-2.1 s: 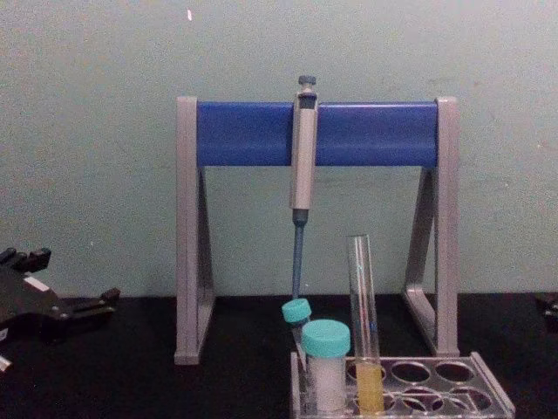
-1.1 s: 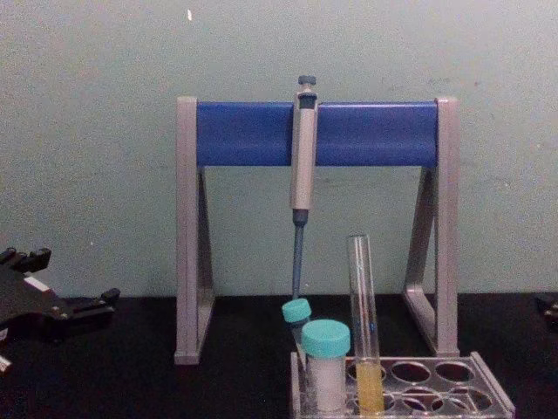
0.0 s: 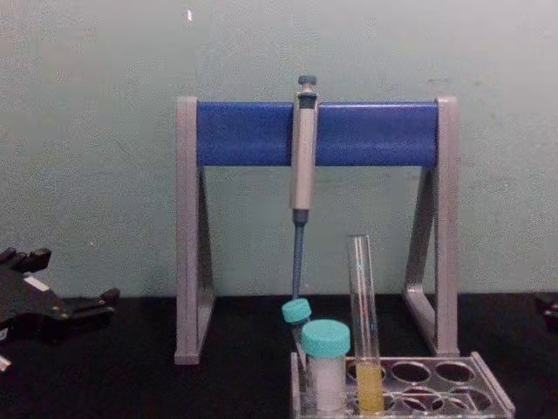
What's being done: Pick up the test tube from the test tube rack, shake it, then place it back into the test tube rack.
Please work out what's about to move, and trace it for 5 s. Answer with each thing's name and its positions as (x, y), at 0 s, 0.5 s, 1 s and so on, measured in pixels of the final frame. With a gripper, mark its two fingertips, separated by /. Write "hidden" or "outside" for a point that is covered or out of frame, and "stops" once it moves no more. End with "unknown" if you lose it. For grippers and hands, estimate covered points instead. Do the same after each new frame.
robot's right gripper: (542, 300)/outside (542, 300)/outside (542, 300)/outside (542, 300)/outside (543, 301)/outside (507, 308)/outside (439, 341)/(500, 309) (373, 340)/(430, 304) (335, 313)/(391, 282) (325, 308)/(380, 279) (319, 308)/(373, 280)

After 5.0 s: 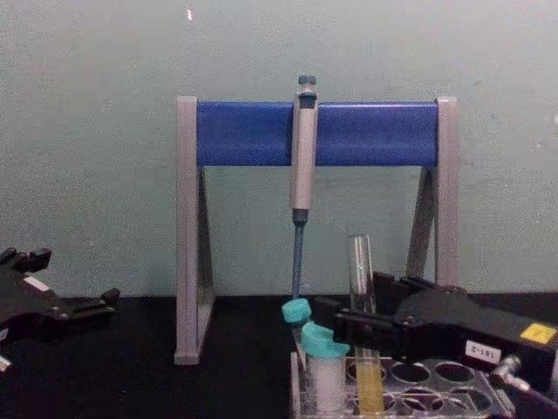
glass test tube with yellow liquid: (366, 340) (366, 340) (367, 340) (367, 339) (369, 335) (373, 319) (382, 299) (398, 232) (399, 205) (391, 202) (389, 202)
robot's right gripper: (319, 308)/(373, 280) (319, 308)/(373, 279) (328, 301)/(363, 283) (342, 296)/(356, 289) (343, 292)/(357, 286) (351, 272)/(364, 266) (361, 248)/(375, 242) (377, 175)/(391, 169) (379, 156)/(393, 151) (372, 151)/(386, 146) (372, 151)/(386, 147)

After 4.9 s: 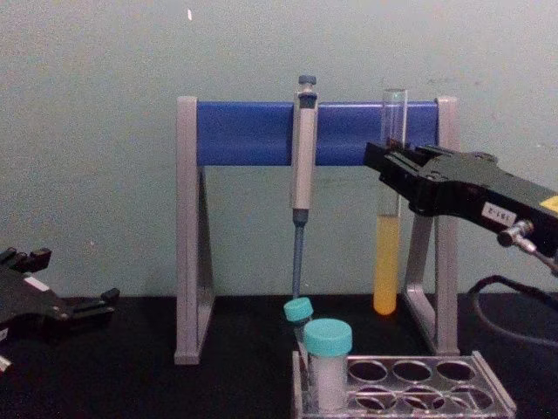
glass test tube with yellow liquid: (389, 202) (409, 201) (435, 209) (426, 221) (413, 208) (418, 204) (417, 205) (404, 206) (391, 207) (412, 205) (434, 204)
robot's right gripper: (372, 150)/(386, 146) (382, 151)/(396, 147) (436, 158)/(451, 153) (380, 167)/(394, 163) (389, 150)/(403, 146) (398, 150)/(413, 146) (434, 170)/(449, 164) (396, 178)/(410, 172) (375, 152)/(389, 149) (391, 149)/(406, 145) (402, 149)/(417, 145)

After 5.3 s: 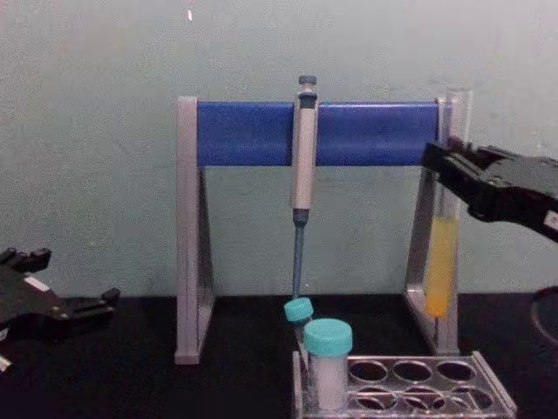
glass test tube with yellow liquid: (447, 203) (434, 224) (412, 222) (403, 212) (414, 213) (415, 213) (415, 214) (410, 218) (398, 233) (386, 267) (382, 285)
robot's right gripper: (434, 150)/(449, 146) (438, 172)/(453, 167) (370, 165)/(384, 160) (392, 162)/(407, 157) (400, 160)/(415, 156) (400, 160)/(415, 156) (399, 161)/(414, 156) (395, 162)/(410, 158) (382, 174)/(394, 169) (367, 208)/(379, 201) (363, 228)/(375, 221)

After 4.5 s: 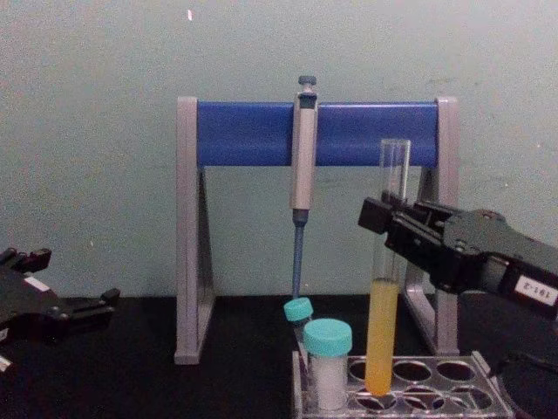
glass test tube with yellow liquid: (386, 267) (382, 285) (376, 307) (372, 330) (372, 338) (372, 338) (375, 338) stops
robot's right gripper: (367, 208)/(379, 201) (363, 228)/(375, 221) (356, 258)/(368, 251) (352, 288)/(364, 280) (352, 295)/(364, 288) (347, 298)/(366, 287) (333, 305)/(376, 280) (331, 307)/(380, 278) (336, 282)/(387, 252) (419, 166)/(482, 139) (515, 257)/outside

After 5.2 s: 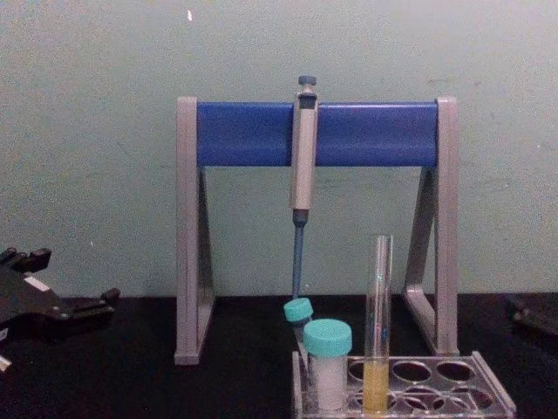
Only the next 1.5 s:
robot's right gripper: (514, 303)/outside (501, 367)/outside stops

